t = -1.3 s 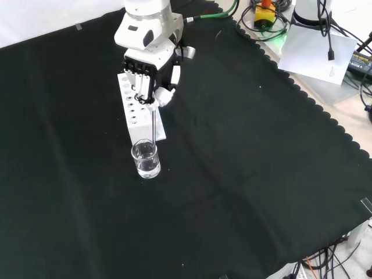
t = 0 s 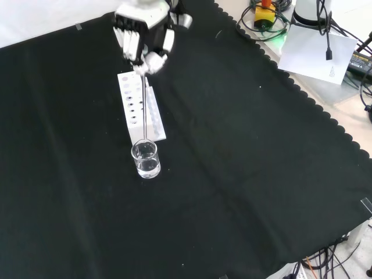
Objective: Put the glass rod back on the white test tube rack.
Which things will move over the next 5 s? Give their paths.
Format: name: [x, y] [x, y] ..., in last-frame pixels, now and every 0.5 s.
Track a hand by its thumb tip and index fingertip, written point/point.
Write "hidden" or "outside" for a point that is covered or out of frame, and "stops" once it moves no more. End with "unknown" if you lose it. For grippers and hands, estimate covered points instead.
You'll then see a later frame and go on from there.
glass rod: [144, 101] [131, 70] [123, 55] [117, 42] [120, 41] [126, 42] [124, 47] [121, 51] [119, 58] [120, 66] [121, 61]
white and black robot hand: [147, 68]/[141, 70] [134, 35]/[127, 37] [124, 20]/[117, 22] [118, 9]/[110, 10] [121, 10]/[114, 12] [127, 12]/[120, 13] [124, 15]/[117, 17] [121, 19]/[114, 21] [118, 26]/[111, 28] [120, 35]/[113, 37] [122, 30]/[115, 32]

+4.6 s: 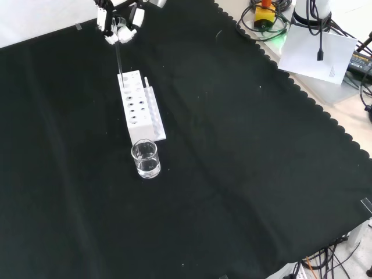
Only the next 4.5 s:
glass rod: [120, 67] [121, 60] [124, 64] [125, 70] [125, 75] [123, 79] stops
white and black robot hand: [120, 37]/[113, 40] [123, 28]/[116, 30] [124, 34]/[117, 36] [124, 42]/[117, 44] [124, 49]/[117, 52] [123, 58]/[116, 60] [122, 60]/[115, 63] [122, 61]/[115, 64] [124, 61]/[112, 64] [127, 59]/[106, 63]

